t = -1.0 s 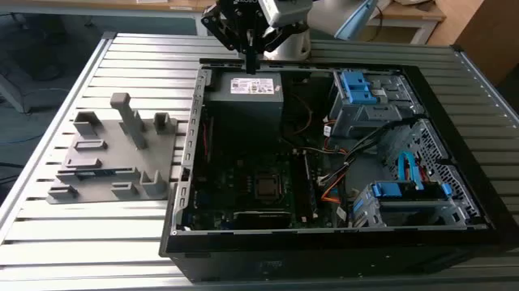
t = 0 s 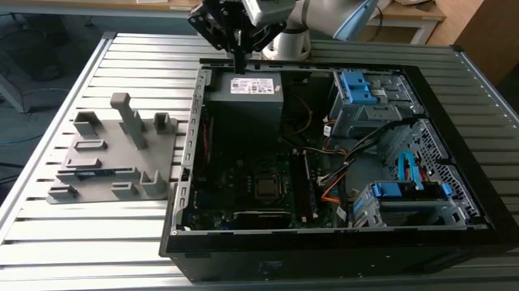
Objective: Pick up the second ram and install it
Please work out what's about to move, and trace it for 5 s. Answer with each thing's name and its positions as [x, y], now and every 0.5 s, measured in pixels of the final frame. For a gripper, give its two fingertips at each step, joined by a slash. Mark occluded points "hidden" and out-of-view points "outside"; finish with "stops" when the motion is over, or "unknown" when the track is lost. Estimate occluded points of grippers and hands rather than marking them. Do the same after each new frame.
gripper: [243, 70]/[243, 70] [233, 70]/[233, 70] [224, 69]/[224, 69] [216, 69]/[216, 69] [207, 69]/[207, 69] [199, 69]/[199, 69] [193, 69]/[193, 69] [187, 69]/[187, 69] [179, 69]/[179, 69] [172, 68]/[172, 68] [167, 68]/[167, 68]

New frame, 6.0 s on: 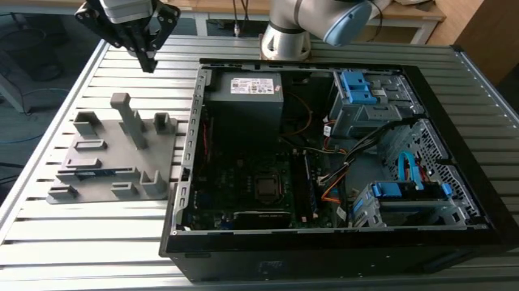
gripper: [152, 68]/[152, 68] [147, 68]/[146, 68] [142, 69]/[142, 69] [138, 70]/[138, 70] [135, 72]/[134, 71] [131, 73]/[131, 73] [128, 75]/[127, 75] [125, 78]/[125, 78] [123, 80]/[123, 80] [120, 84]/[120, 84] [118, 87]/[117, 87]

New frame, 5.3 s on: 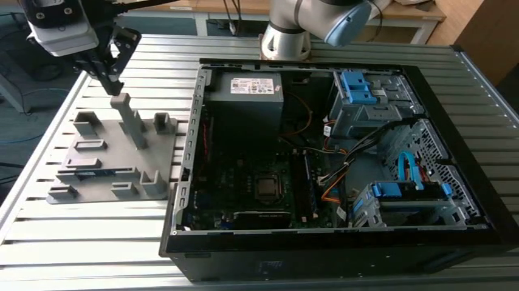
gripper: [117, 90]/[117, 90] [115, 95]/[115, 95] [112, 101]/[112, 101] [109, 103]/[109, 103] [108, 104]/[108, 104] [107, 106]/[106, 106] [105, 107]/[105, 107] [104, 109]/[104, 109] [104, 111]/[103, 111] stops

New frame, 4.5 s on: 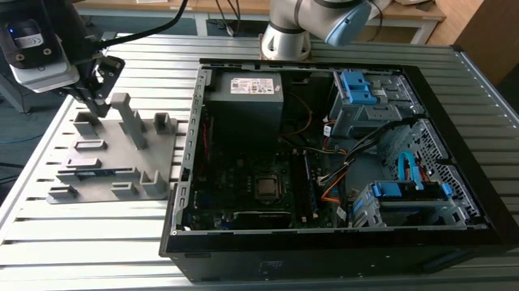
gripper: [103, 112]/[103, 112] [103, 114]/[103, 114] [103, 115]/[103, 115] [103, 117]/[103, 117] [104, 120]/[104, 120] [105, 124]/[105, 124] [104, 128]/[104, 128] [101, 132]/[101, 132] [101, 136]/[101, 136] [99, 138]/[99, 138] [94, 142]/[94, 142]

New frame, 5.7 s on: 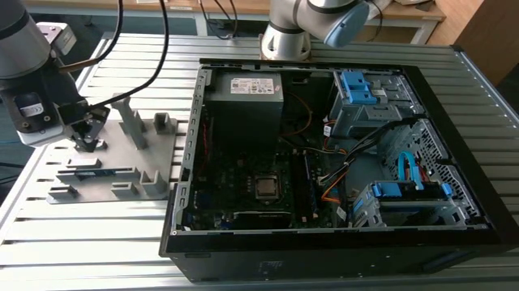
gripper: [91, 146]/[91, 146] [90, 149]/[90, 149] [91, 152]/[90, 152] [91, 156]/[90, 156] [91, 159]/[90, 159] [92, 163]/[92, 163] [95, 165]/[95, 165] stops

